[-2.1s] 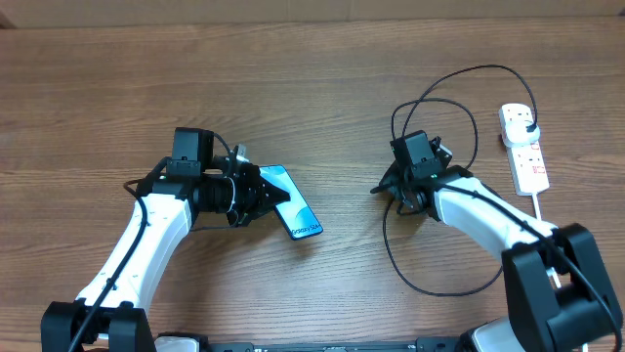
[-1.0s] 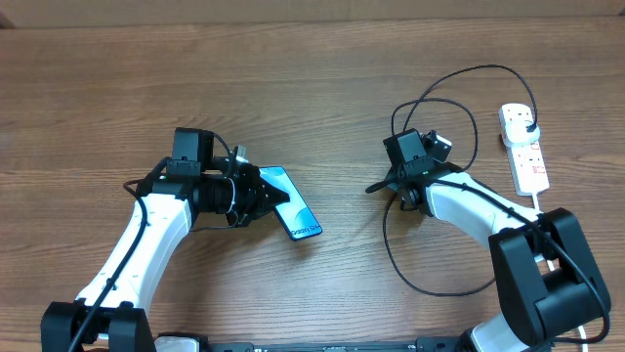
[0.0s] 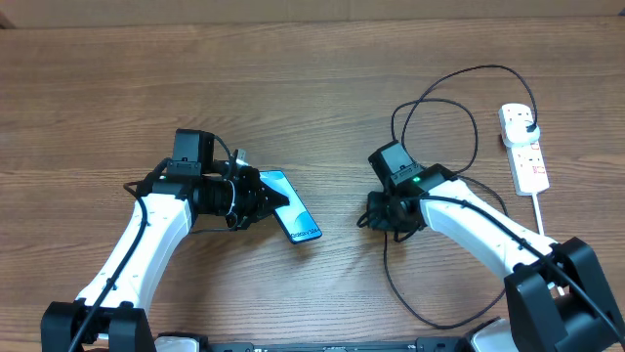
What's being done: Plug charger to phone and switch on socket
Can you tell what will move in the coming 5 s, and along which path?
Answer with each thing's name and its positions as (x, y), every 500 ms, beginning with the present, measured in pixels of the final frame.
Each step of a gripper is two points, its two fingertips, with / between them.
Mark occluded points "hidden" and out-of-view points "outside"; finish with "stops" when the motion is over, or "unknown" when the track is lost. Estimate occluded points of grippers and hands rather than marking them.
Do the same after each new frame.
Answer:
Galaxy smartphone: (290, 206) (290, 206) (290, 208) (290, 209) (294, 194) (300, 174) (304, 165) (307, 158) (310, 153) stops
black charger cable: (449, 180) (449, 180) (449, 180) (449, 180) (448, 178) (447, 176) (443, 179) (438, 182) stops
robot's left gripper: (286, 202)/(286, 202) (285, 203)/(286, 202) (285, 203)/(286, 202) (285, 204)/(286, 204) (285, 214)/(285, 214) (294, 180)/(294, 180) (311, 151)/(311, 151) stops
robot's right gripper: (375, 219)/(389, 220) (363, 199)/(407, 201) (369, 203)/(404, 208) (391, 207)/(397, 209) (394, 211)/(394, 211) (388, 180)/(388, 180) (345, 249)/(345, 249) (337, 248)/(337, 248) (329, 248)/(329, 248) stops

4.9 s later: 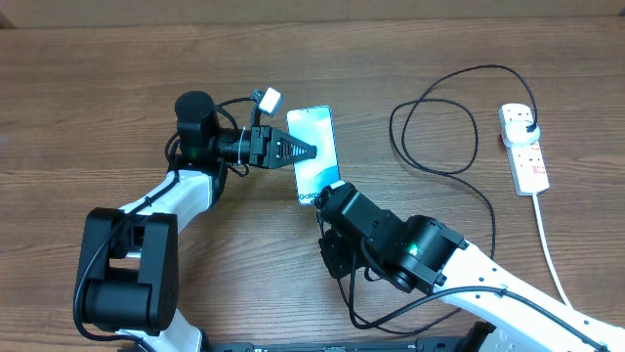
robot's right gripper: (328, 245)/(328, 245) (331, 240)/(331, 240) (329, 239)/(329, 239) (329, 238)/(329, 238) (330, 239)/(330, 239) (328, 236)/(328, 236) (324, 226)/(336, 221) (317, 233)/(331, 228) (321, 219)/(324, 218) (321, 208)/(321, 208) (293, 213)/(324, 197)

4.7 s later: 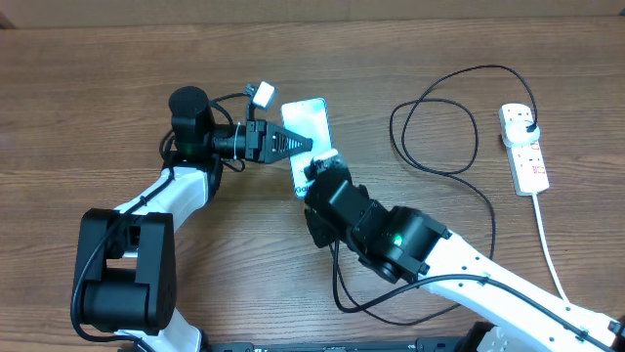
Galaxy smartphone: (309, 148) (333, 153) (358, 157) (335, 161) (305, 178) (295, 187) (288, 190) stops
robot's left gripper: (311, 145)/(311, 145) (317, 148)/(317, 148) (358, 152)/(358, 152) (345, 144)/(345, 144) (306, 174)/(306, 174) (296, 185)/(296, 185) (283, 189)/(289, 187) (269, 187)/(283, 186) (262, 184)/(291, 182) (223, 182)/(261, 180) (175, 139)/(231, 154)
robot's right gripper: (314, 201)/(321, 198) (293, 207)/(334, 185) (405, 209)/(464, 183) (417, 209)/(477, 187) (419, 209)/(478, 189) (414, 211)/(472, 196) (384, 202)/(444, 189) (362, 201)/(422, 187) (333, 195)/(390, 179) (409, 177)/(409, 177) (538, 152)/(538, 152)

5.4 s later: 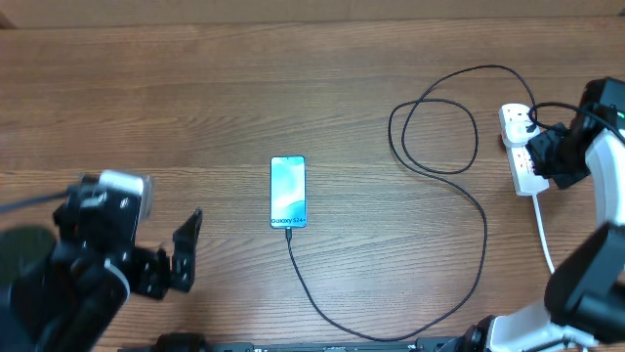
robot's left gripper: (125, 197)/(198, 216) (112, 219)/(190, 238) (101, 334)/(187, 350) outside outside outside outside outside outside outside (140, 266)/(213, 287)
robot's right gripper: (536, 164)/(536, 164) (532, 152)/(532, 152) (539, 147)/(539, 147) (535, 149)/(535, 149) (541, 144)/(541, 144) (533, 148)/(533, 148) (555, 126)/(556, 126) outside outside outside outside

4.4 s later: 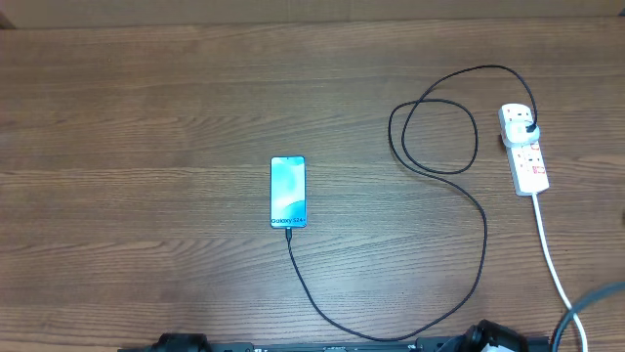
robot's left gripper: outside (132, 283)/(208, 303) (181, 210)/(239, 233) (193, 197)/(247, 218) (181, 201)/(234, 211) stops

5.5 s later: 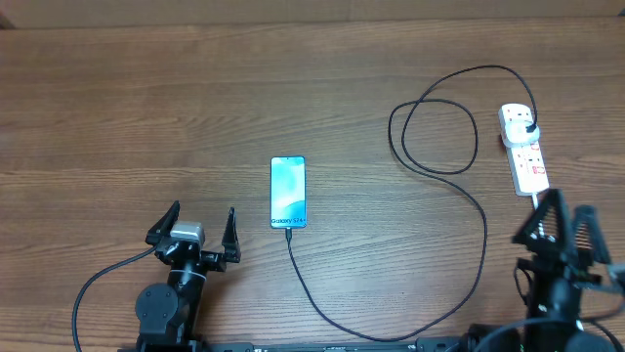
robot's right gripper: (552, 190)/(583, 206) (510, 184)/(540, 205) (495, 184)/(525, 200) (489, 187)/(520, 204) (489, 187)/(520, 204) (490, 187)/(521, 204) (483, 189)/(528, 202) stops

